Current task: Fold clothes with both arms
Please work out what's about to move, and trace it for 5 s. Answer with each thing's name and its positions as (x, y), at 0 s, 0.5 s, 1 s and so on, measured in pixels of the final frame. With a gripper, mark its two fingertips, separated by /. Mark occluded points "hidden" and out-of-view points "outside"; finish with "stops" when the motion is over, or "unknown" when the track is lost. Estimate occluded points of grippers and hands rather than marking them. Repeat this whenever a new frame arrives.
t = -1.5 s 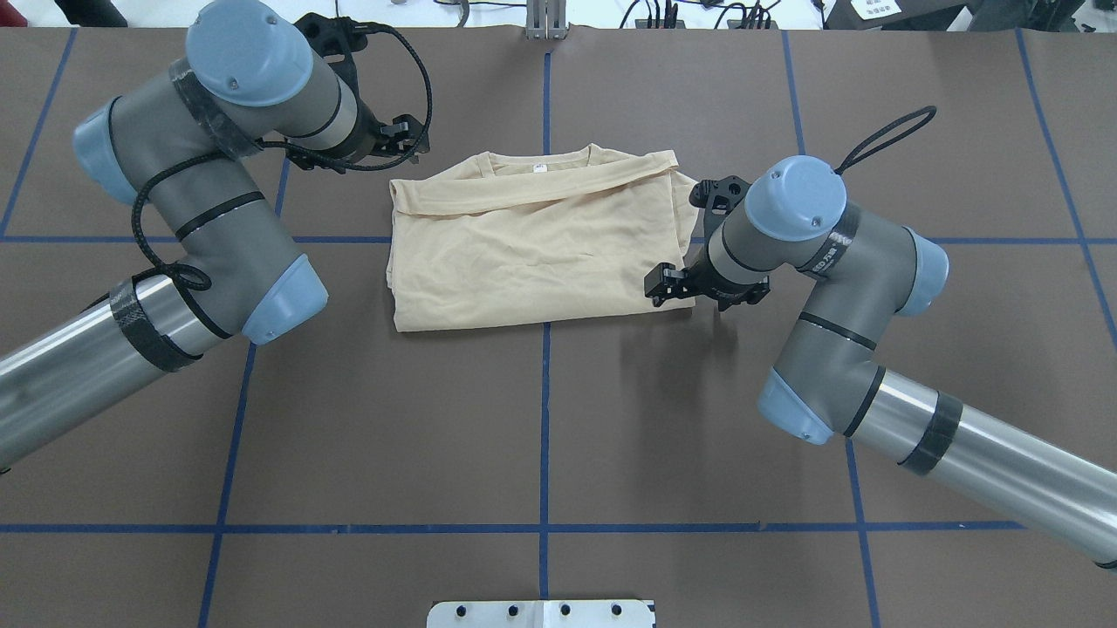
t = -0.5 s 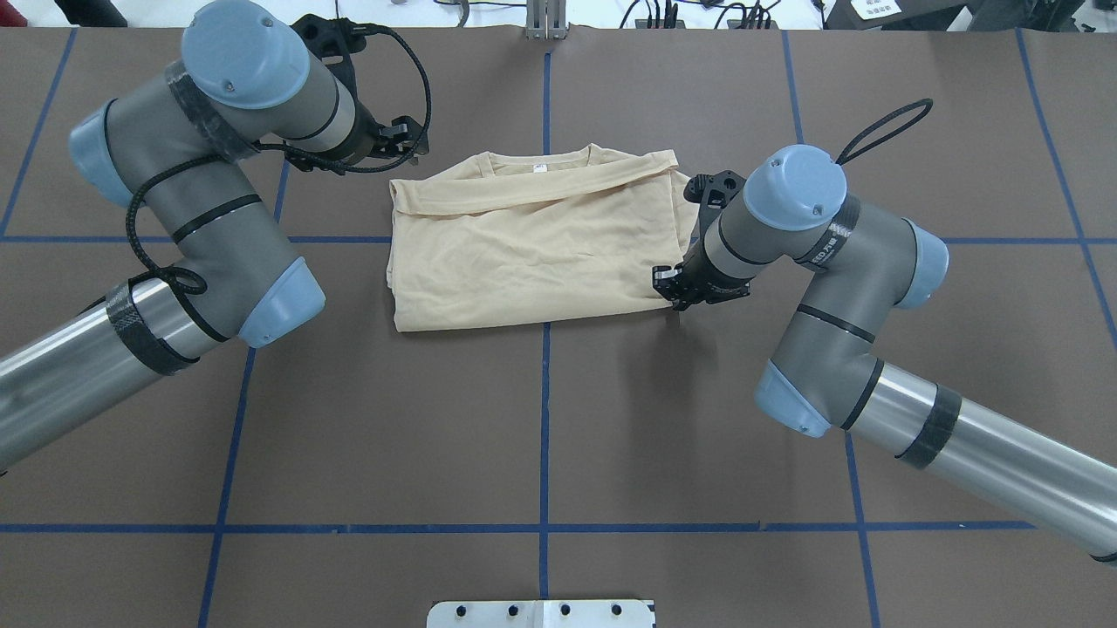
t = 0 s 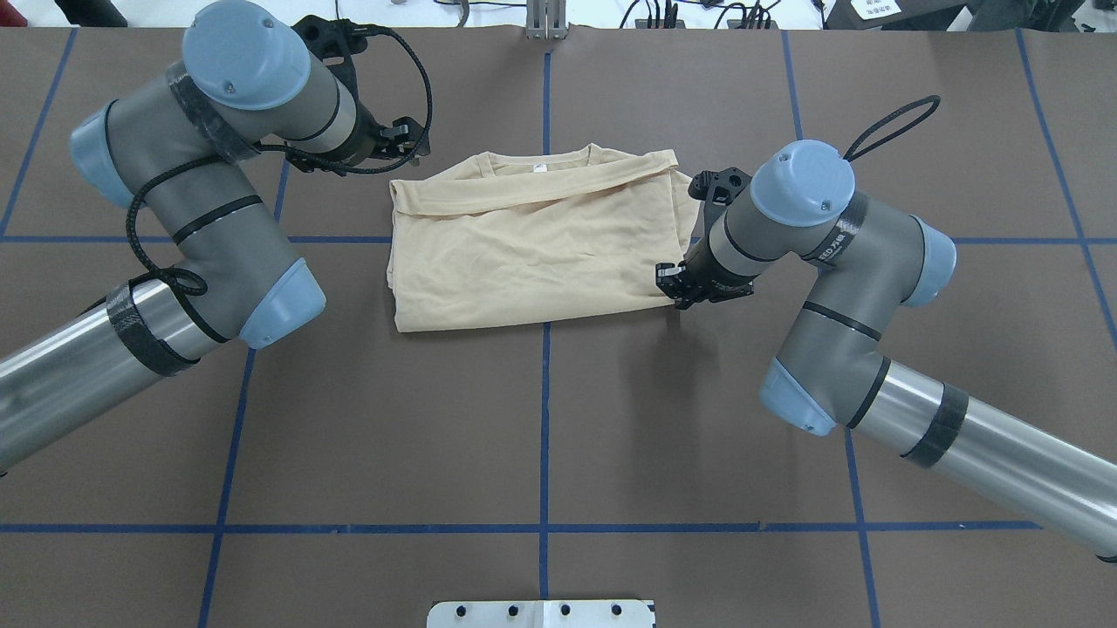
cream T-shirt: (538, 241) (580, 313) (622, 385) (663, 455) stops
robot's left gripper: (347, 168)/(413, 160) (345, 168)/(412, 160) (339, 172)/(406, 163) (340, 172)/(407, 164) (353, 207)/(420, 199) (425, 349)/(491, 332) (467, 435)/(530, 413) (467, 435)/(527, 414) (461, 420)/(519, 400) (461, 415)/(515, 397) (461, 409)/(513, 392)
robot's right gripper: (679, 305)/(680, 305) (682, 379)/(684, 380) (733, 527)/(735, 528) outside (674, 525)/(727, 541) (666, 332)/(731, 358) (688, 274)/(752, 296) stops

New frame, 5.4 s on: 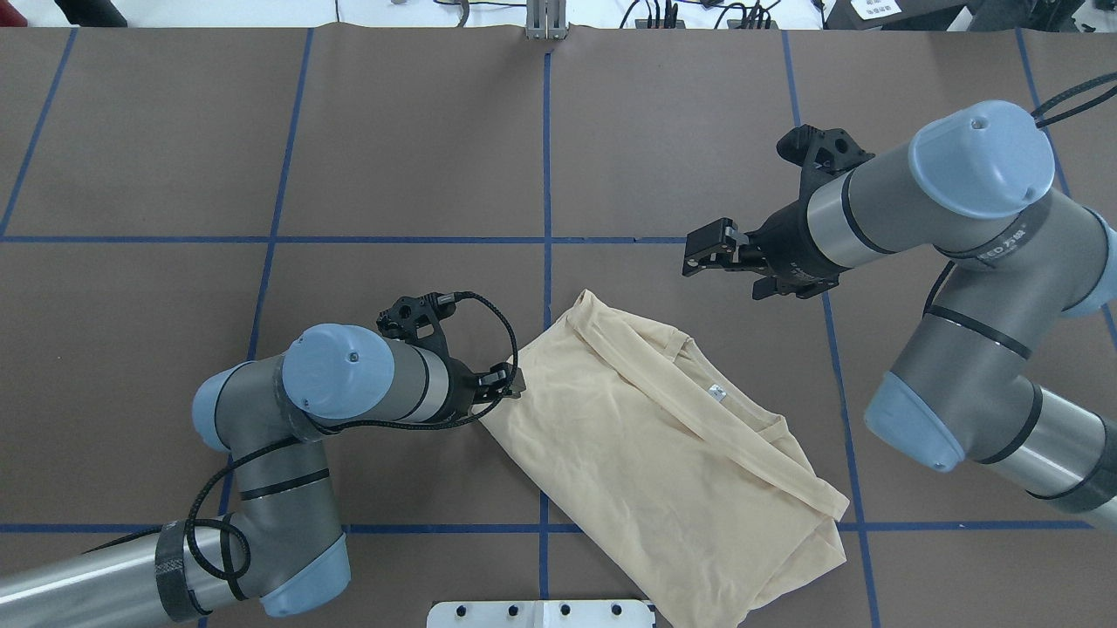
cream T-shirt: (663, 455) (663, 455) (665, 455) (658, 445) (637, 411) (611, 370) (592, 340) (588, 332) stops
robot's left gripper: (468, 407)/(516, 391) (479, 406)/(517, 393) (504, 397)/(506, 396) (507, 351)/(508, 351) (516, 284)/(518, 283) (504, 234)/(506, 234) (512, 190)/(514, 189) (514, 182)/(516, 181) (474, 181)/(512, 164) (390, 210)/(442, 192) (352, 220)/(407, 204)
robot's right gripper: (687, 270)/(751, 290) (688, 268)/(752, 289) (691, 265)/(755, 287) (693, 263)/(757, 285) (695, 259)/(758, 281) (697, 257)/(760, 279) (700, 257)/(764, 280) (701, 259)/(764, 282) (684, 273)/(749, 290) (653, 304)/(722, 301) (642, 335)/(706, 319)

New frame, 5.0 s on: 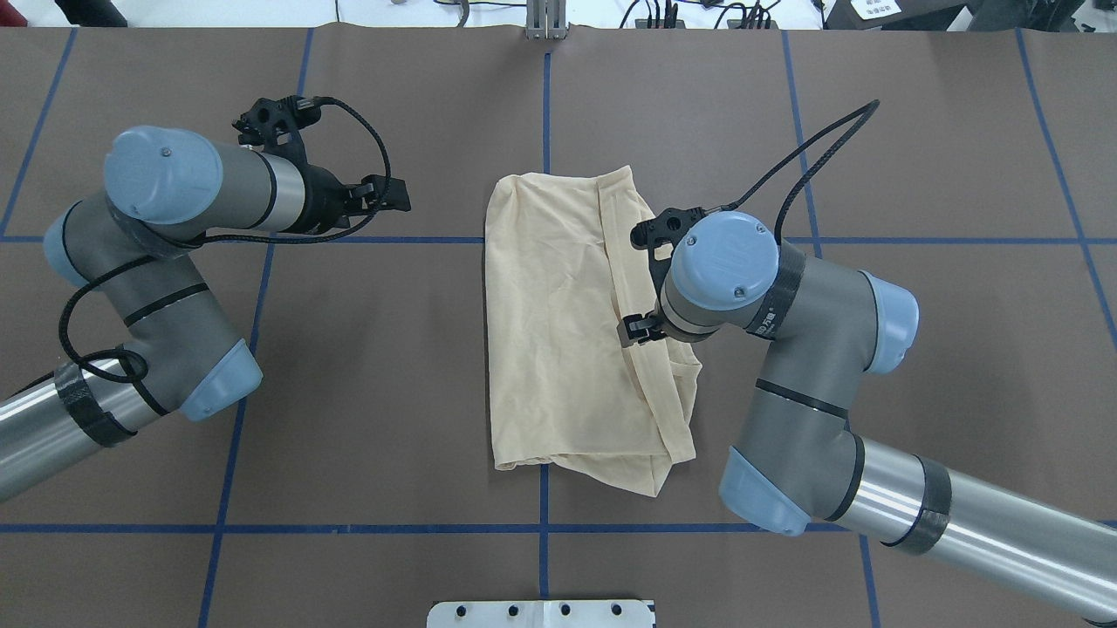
robot's right gripper: (642, 336)/(706, 319) (625, 345)/(686, 324) (629, 359)/(688, 338) (646, 362)/(704, 341) (669, 342)/(728, 321) (686, 333)/(745, 310) (723, 319)/(781, 294) (703, 303)/(763, 278) (643, 268)/(703, 242) (633, 251)/(688, 226) (639, 252)/(693, 228)

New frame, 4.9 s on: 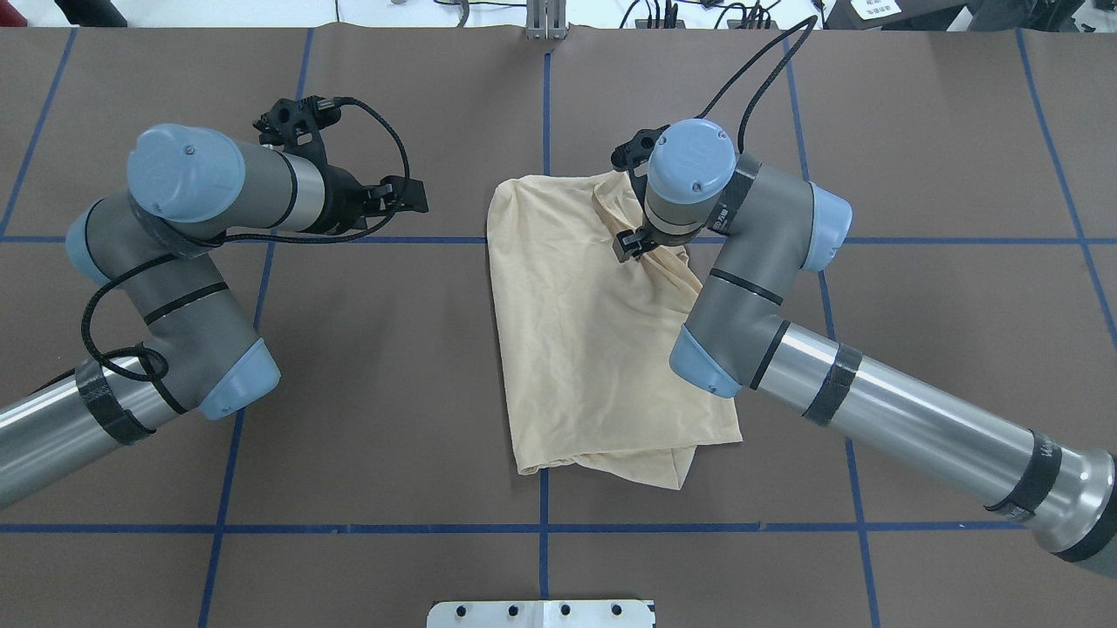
robot's left gripper: (368, 221)/(423, 206) (368, 222)/(424, 206) (368, 221)/(424, 205) (370, 219)/(426, 203) (374, 209)/(431, 193) (375, 200)/(433, 184) stops
robot's right gripper: (637, 253)/(691, 229) (654, 237)/(708, 213) (706, 197)/(760, 171) (701, 164)/(756, 139) (666, 177)/(721, 154) (611, 202)/(666, 180) (601, 210)/(655, 188) (614, 215)/(667, 193) (630, 209)/(682, 187) (652, 197)/(704, 175) (676, 177)/(728, 153)

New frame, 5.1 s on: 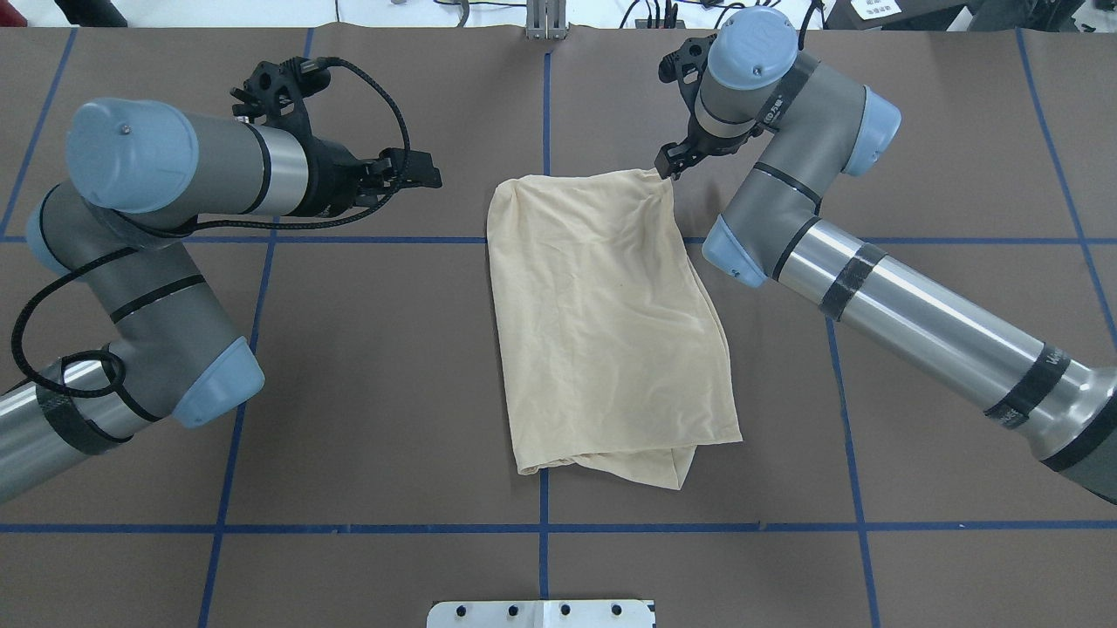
robot's left gripper: (379, 197)/(437, 179) (401, 238)/(458, 210) (471, 363)/(526, 323) (507, 461)/(560, 421) (506, 470)/(557, 432) (513, 470)/(564, 433) (519, 472)/(565, 439) (531, 466)/(556, 447) (540, 457)/(542, 456) stops
robot's right gripper: (675, 174)/(727, 150) (664, 194)/(718, 175) (703, 246)/(760, 241) (733, 278)/(794, 286) (733, 279)/(794, 289) (731, 278)/(792, 288) (729, 277)/(790, 286) (728, 276)/(789, 286) (721, 278)/(783, 294) (676, 330)/(739, 349) (643, 390)/(706, 409)

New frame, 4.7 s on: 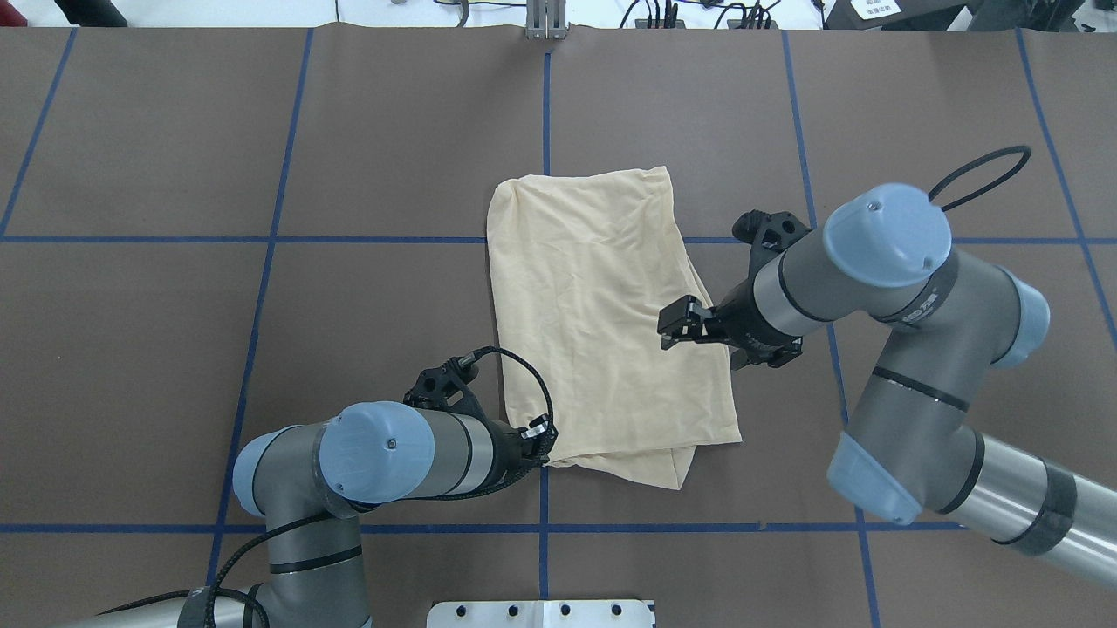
cream T-shirt: (607, 330) (607, 330) (607, 330) (607, 330) (607, 331) (606, 331) (605, 334) (604, 338) (602, 341) (593, 372) (587, 358)
robot's left gripper: (543, 456)/(544, 455) (545, 456)/(546, 455) (545, 457)/(546, 456) (545, 457)/(546, 456) (545, 456)/(546, 455) (543, 456)/(545, 455) (543, 456)/(544, 455) (541, 457)/(543, 456) (549, 476)/(550, 475) (552, 533)/(553, 532) (546, 498)/(548, 497)
robot's right gripper: (654, 364)/(717, 381) (646, 399)/(709, 420) (660, 409)/(722, 433) (667, 427)/(730, 451) (668, 435)/(727, 457) (676, 440)/(716, 456) (689, 447)/(695, 449) (682, 441)/(685, 442) (688, 444)/(690, 446) (686, 481)/(689, 482) (679, 425)/(682, 427)

